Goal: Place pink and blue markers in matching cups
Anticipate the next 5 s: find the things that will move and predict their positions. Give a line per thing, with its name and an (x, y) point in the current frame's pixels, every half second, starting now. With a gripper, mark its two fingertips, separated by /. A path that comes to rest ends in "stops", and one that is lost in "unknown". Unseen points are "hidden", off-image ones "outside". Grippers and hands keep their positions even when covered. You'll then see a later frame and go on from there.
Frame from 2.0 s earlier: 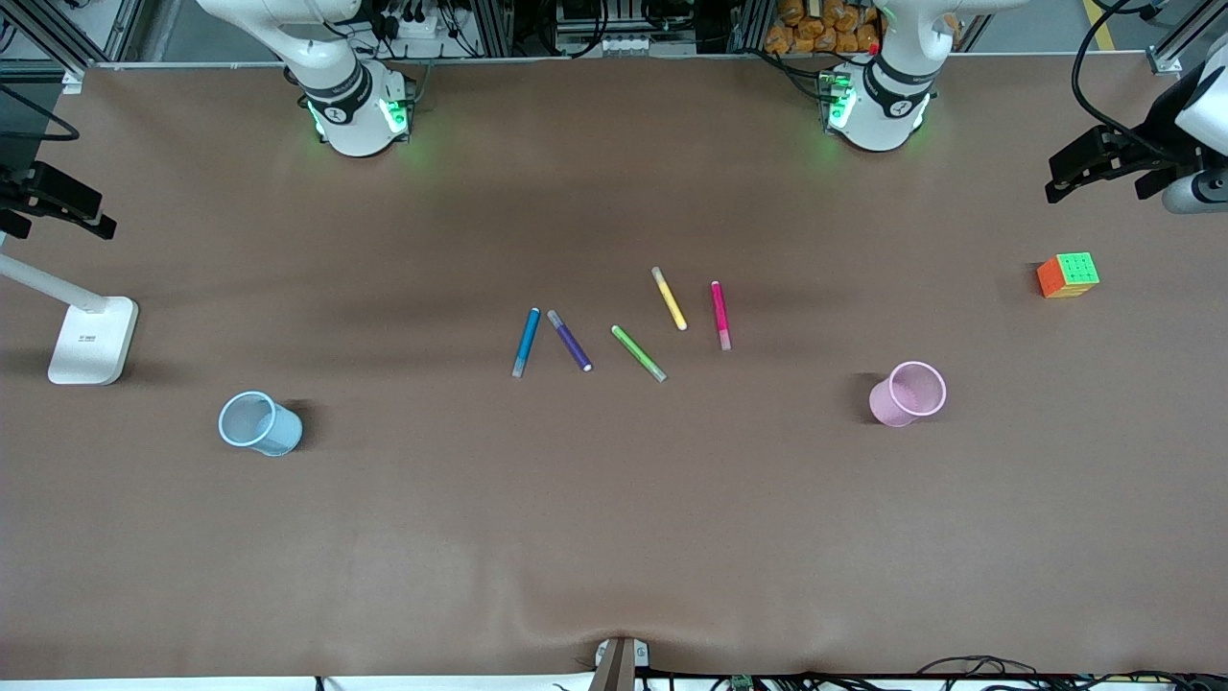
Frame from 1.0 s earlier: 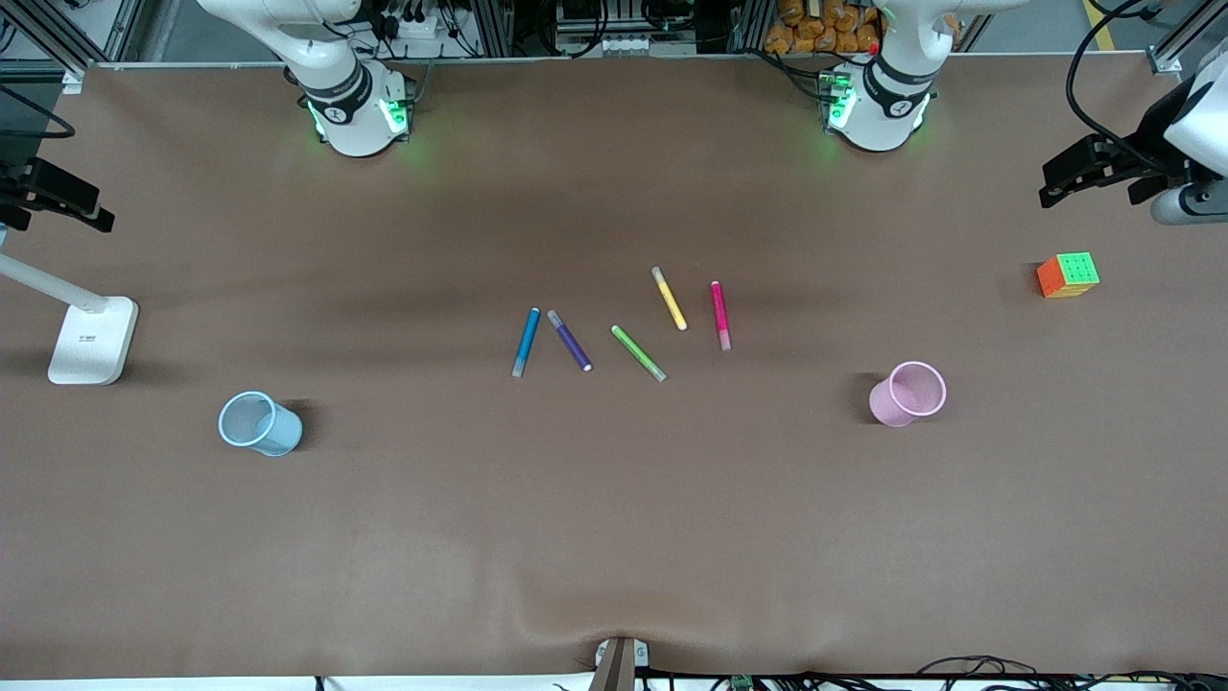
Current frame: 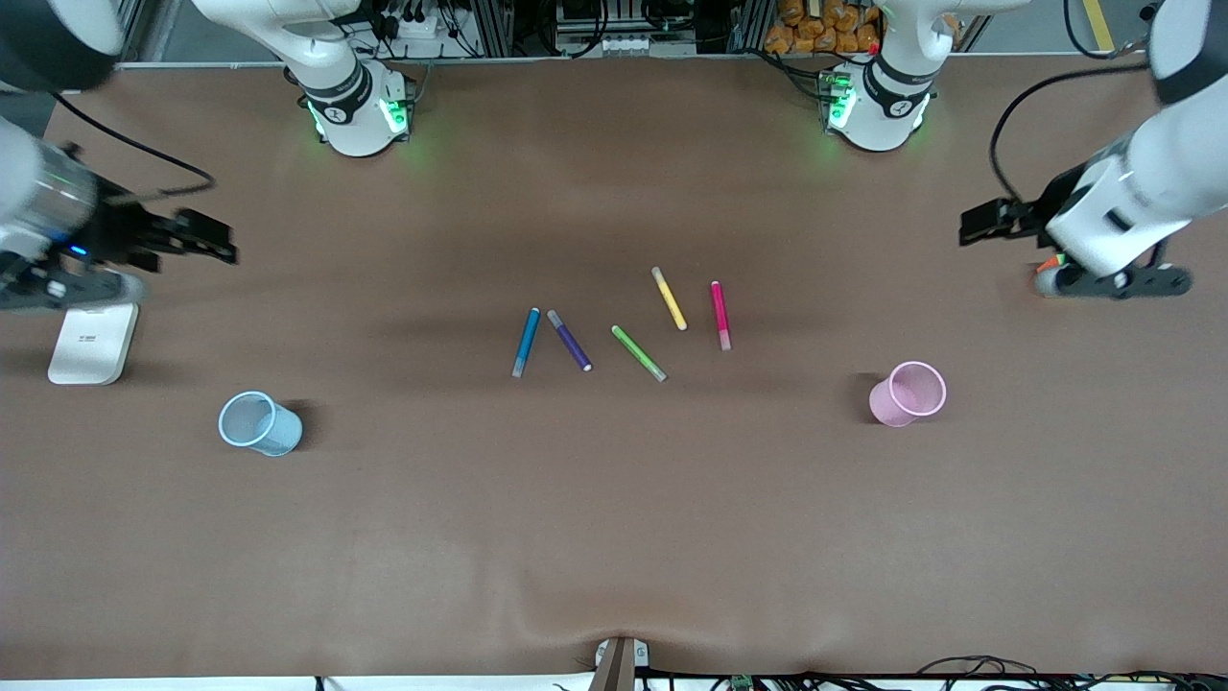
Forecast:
robot's left gripper: (965, 244)/(1036, 244) (869, 285)/(934, 281) (779, 319)/(838, 315) (747, 330)/(801, 324) (724, 334)/(768, 326) (720, 331)/(756, 321) (715, 338)/(745, 330) (712, 340)/(737, 333) stops
robot's right gripper: (162, 265)/(233, 257) (318, 338)/(383, 328) (401, 367)/(459, 359) (459, 363)/(512, 359) (471, 366)/(522, 364) (481, 365)/(531, 363) (492, 361)/(541, 363) (495, 361)/(542, 368) (495, 361)/(542, 368) (510, 367)/(529, 369) (506, 376)/(515, 377)

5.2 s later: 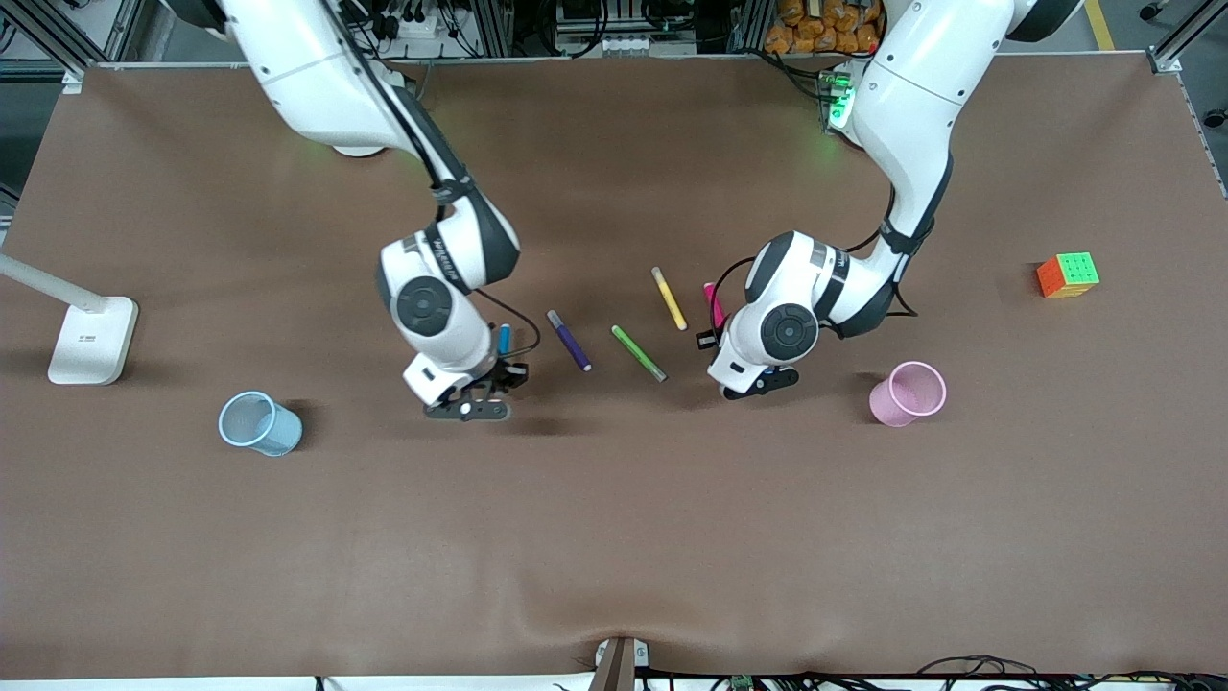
blue marker: (505, 355) (439, 360) hidden (286, 401) (257, 411) (221, 423) (207, 431) (231, 429) (248, 428) stops
pink marker: (718, 315) (730, 315) (818, 317) (885, 327) (912, 331) (934, 333) (953, 335) (961, 336) (970, 342) (975, 367) (965, 392)
robot's left gripper: (719, 337)/(730, 334) (725, 337)/(733, 335) (828, 342)/(838, 338) (899, 357)/(909, 352) (936, 364)/(947, 359) (958, 358)/(969, 353) (966, 359)/(976, 354) (981, 355)/(991, 348) (995, 360)/(1003, 352) (1004, 385)/(1010, 375) (983, 406)/(989, 397)
robot's right gripper: (494, 388)/(503, 388) (441, 392)/(451, 390) (334, 412)/(345, 407) (298, 428)/(309, 422) (249, 445)/(259, 437) (212, 453)/(222, 443) (220, 447)/(229, 437) (245, 439)/(253, 428) (255, 438)/(261, 428) stops

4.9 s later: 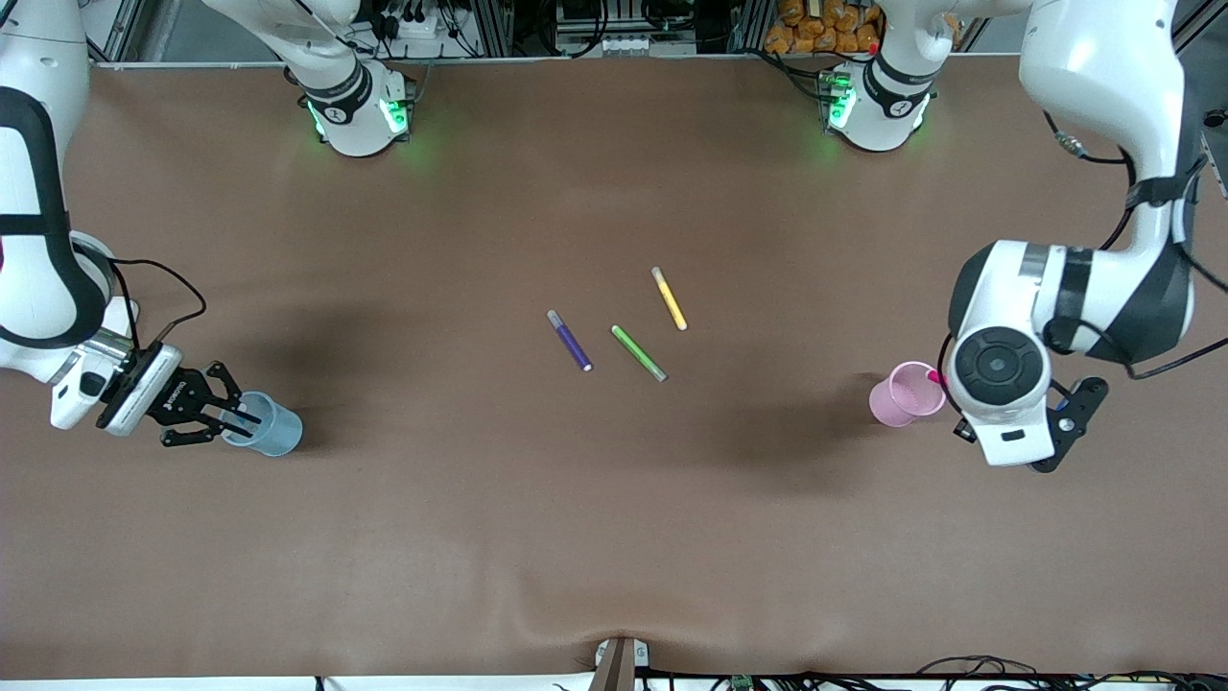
pink marker: (965, 392) hidden hidden hidden hidden hidden (917, 395) stops
robot's left gripper: (990, 405)/(996, 395) (961, 407)/(966, 397) (951, 407)/(956, 398) (944, 426)/(967, 386) (950, 428)/(988, 379) (1019, 408)/(1078, 369) (1080, 358)/(1151, 331) (1133, 284)/(1213, 274) (1093, 254)/(1176, 249) (1082, 204)/(1164, 199) (1072, 197)/(1153, 191)
robot's right gripper: (251, 434)/(258, 423) (234, 452)/(265, 404) (210, 458)/(253, 407) (172, 434)/(227, 388) (132, 384)/(198, 349) (120, 314)/(188, 296) (71, 241)/(142, 238) (67, 214)/(140, 216) (54, 210)/(130, 212) (49, 223)/(129, 223) (45, 225)/(126, 226)

